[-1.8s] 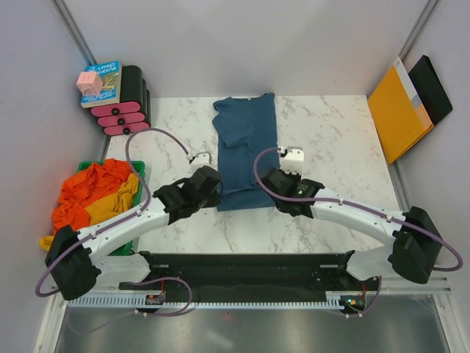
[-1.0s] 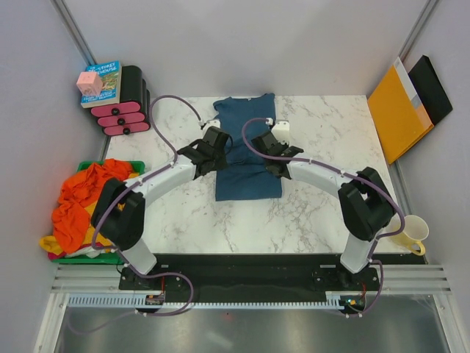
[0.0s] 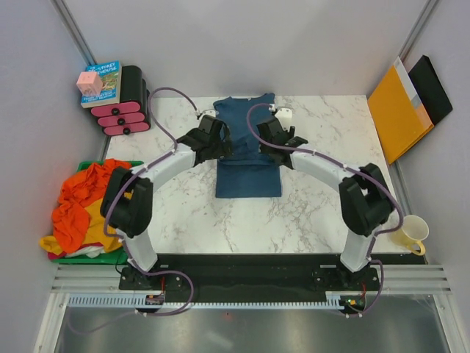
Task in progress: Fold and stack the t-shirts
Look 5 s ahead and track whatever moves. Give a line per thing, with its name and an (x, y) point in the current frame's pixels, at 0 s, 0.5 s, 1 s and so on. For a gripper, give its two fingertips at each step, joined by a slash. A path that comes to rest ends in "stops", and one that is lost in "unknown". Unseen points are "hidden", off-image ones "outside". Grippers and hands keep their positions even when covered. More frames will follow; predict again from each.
blue t-shirt: (248, 146) (248, 146) (248, 146) (248, 145) (248, 145) (248, 145) (248, 145) (248, 147) (249, 170) (247, 176) (244, 166)
robot's left gripper: (207, 154)/(229, 151) (231, 178)/(232, 178) (234, 184)/(234, 184) (234, 184)/(235, 184) (216, 181)/(237, 180) (213, 195)/(233, 193) (219, 195)/(231, 193) (226, 196)/(226, 196) (222, 218)/(222, 218) (222, 234)/(222, 234) (223, 196)/(223, 196)
robot's right gripper: (266, 146)/(282, 147) (271, 177)/(271, 177) (260, 165)/(260, 165) (265, 141)/(265, 141) (276, 154)/(290, 157) (278, 188)/(291, 190) (280, 190)/(289, 191) (282, 193)/(282, 193) (283, 219)/(283, 219) (289, 226)/(289, 226) (281, 187)/(281, 187)

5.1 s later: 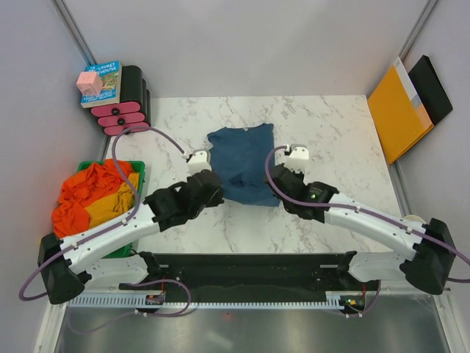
blue t-shirt: (243, 164) (244, 160) (243, 157) (243, 151) (241, 147) (240, 147) (241, 150) (243, 174) (246, 199) (248, 209) (248, 209)
robot's left gripper: (220, 190)/(220, 190) (216, 154)/(216, 154) (216, 142)/(216, 142) (217, 135)/(217, 135) (205, 131)/(222, 128) (215, 141)/(234, 139) (221, 164)/(236, 163) (222, 196)/(236, 196) (221, 227)/(239, 227) (218, 192)/(239, 190) (210, 185)/(231, 183)
robot's right gripper: (282, 182)/(282, 182) (277, 135)/(277, 135) (273, 128)/(273, 128) (267, 118)/(267, 118) (265, 121)/(273, 122) (258, 132)/(259, 133) (258, 156)/(258, 156) (260, 192)/(260, 192) (264, 213)/(272, 213) (273, 174)/(284, 175) (278, 183)/(287, 184)

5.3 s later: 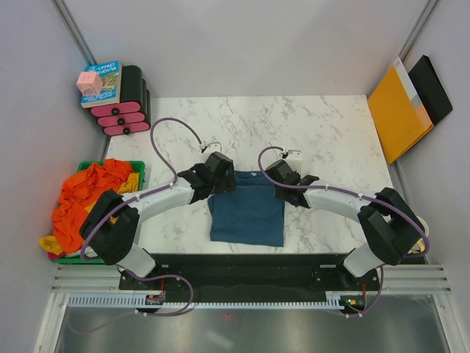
robot's left gripper: (213, 185)/(233, 183) (214, 185)/(234, 183) (214, 185)/(233, 183) (214, 185)/(234, 183) (215, 186)/(234, 184) (215, 186)/(234, 184) (215, 186)/(234, 184) (216, 188)/(233, 187) (221, 188)/(227, 187) (224, 187)/(224, 187) (225, 178)/(225, 178)
robot's right gripper: (280, 190)/(288, 191) (278, 190)/(285, 191) (277, 191)/(279, 191) (274, 189)/(280, 189) (271, 184)/(277, 185) (271, 186)/(277, 187) (272, 188)/(279, 189) (275, 189)/(275, 189) (275, 189)/(275, 189) (275, 187)/(275, 187) (273, 179)/(273, 179)

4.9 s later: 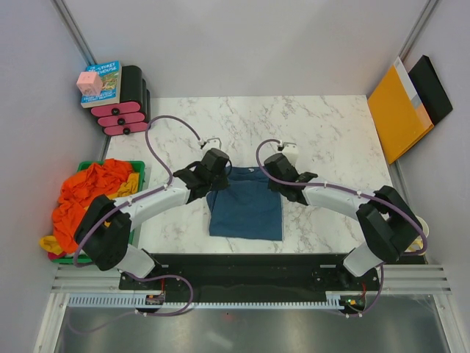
blue t-shirt: (245, 204) (245, 199) (245, 201) (245, 202) (245, 200) (245, 194) (244, 186) (239, 184) (239, 183) (237, 186) (233, 192)
robot's left gripper: (225, 180)/(225, 180) (225, 177)/(225, 177) (224, 180)/(224, 180) (223, 181)/(223, 181) (222, 180)/(222, 180) (223, 171)/(223, 171) (217, 165)/(217, 165) (203, 164)/(219, 162) (224, 155)/(224, 155) (228, 173)/(228, 173) (218, 180)/(230, 178)
robot's right gripper: (274, 181)/(274, 181) (273, 176)/(273, 176) (273, 179)/(276, 179) (276, 186)/(276, 186) (276, 180)/(276, 180) (273, 167)/(273, 167) (273, 156)/(273, 156) (270, 151)/(273, 151) (261, 152)/(261, 152) (263, 169)/(263, 169) (266, 184)/(266, 184)

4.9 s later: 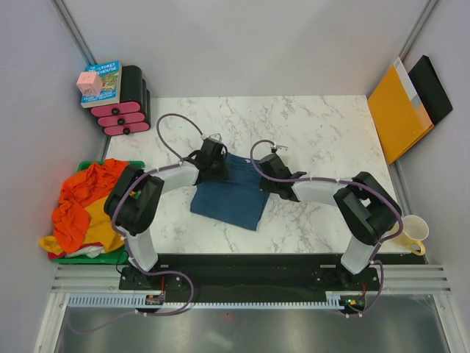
robot's left gripper: (225, 176)/(228, 175) (213, 174)/(229, 171) (208, 193)/(227, 191) (219, 186)/(233, 185) (221, 181)/(237, 180) (219, 187)/(234, 186) (219, 184)/(237, 183) (234, 195)/(257, 197) (249, 196)/(271, 193) (231, 193)/(255, 191) (213, 192)/(237, 192)
robot's right gripper: (265, 184)/(265, 184) (259, 175)/(260, 175) (263, 174)/(269, 174) (275, 179)/(280, 179) (283, 185)/(290, 186) (266, 198)/(284, 199) (272, 183)/(291, 186) (263, 185)/(289, 183) (244, 190)/(272, 187) (335, 170)/(360, 183) (330, 172)/(354, 178)

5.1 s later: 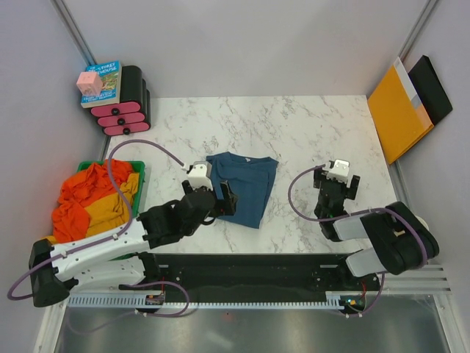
blue t-shirt: (236, 189) (236, 189) (236, 189) (236, 189) (236, 189) (236, 189) (236, 189) (242, 189) (256, 191) (263, 196) (264, 196)
robot's left gripper: (213, 195)/(237, 195) (211, 200)/(235, 202) (209, 202)/(232, 206) (214, 204)/(239, 209) (219, 200)/(246, 199) (197, 185)/(222, 178) (203, 181)/(225, 178) (211, 181)/(230, 178) (227, 187)/(246, 184) (232, 196)/(250, 192) (233, 198)/(249, 192)
robot's right gripper: (327, 171)/(351, 177) (326, 166)/(350, 171) (317, 172)/(341, 172) (321, 166)/(345, 168) (320, 166)/(344, 168) (302, 136)/(323, 130) (291, 181)/(308, 174) (272, 195)/(287, 185) (273, 194)/(290, 187) (280, 191)/(299, 185) (279, 198)/(298, 193)

